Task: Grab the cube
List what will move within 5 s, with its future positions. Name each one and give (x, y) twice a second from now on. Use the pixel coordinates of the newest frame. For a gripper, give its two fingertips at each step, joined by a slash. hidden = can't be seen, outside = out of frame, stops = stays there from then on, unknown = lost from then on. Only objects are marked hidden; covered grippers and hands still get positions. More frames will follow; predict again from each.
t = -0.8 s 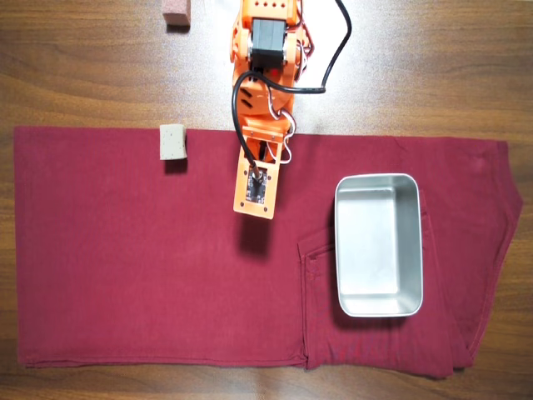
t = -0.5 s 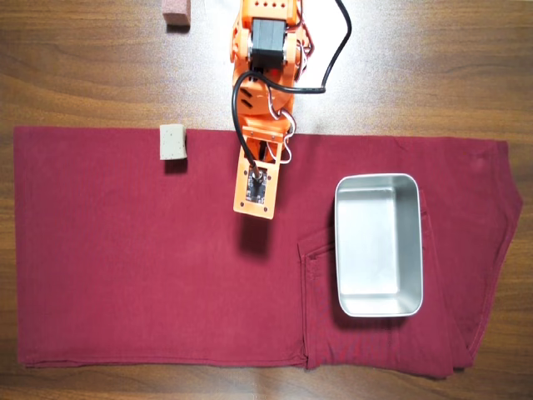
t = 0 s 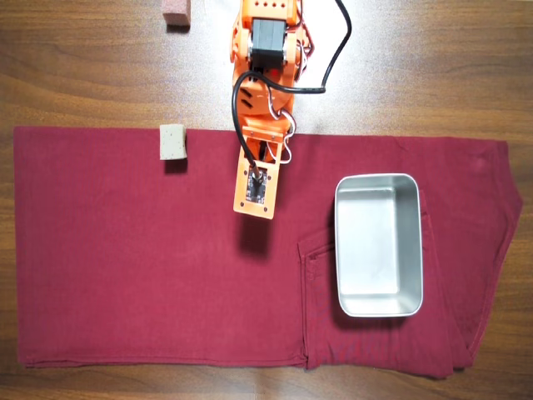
gray foam cube: (173, 142) (173, 142) (173, 142) (173, 142) hidden hidden hidden hidden hidden hidden (372, 219)
orange gripper: (257, 185)/(263, 186) (225, 167)/(249, 173) (192, 149)/(234, 160) (160, 131)/(220, 147) (160, 135)/(211, 157) (160, 138)/(202, 168) (276, 206)/(307, 214) (358, 226)/(385, 223) (373, 227)/(401, 223) (335, 229)/(355, 227) (280, 227)/(288, 227)

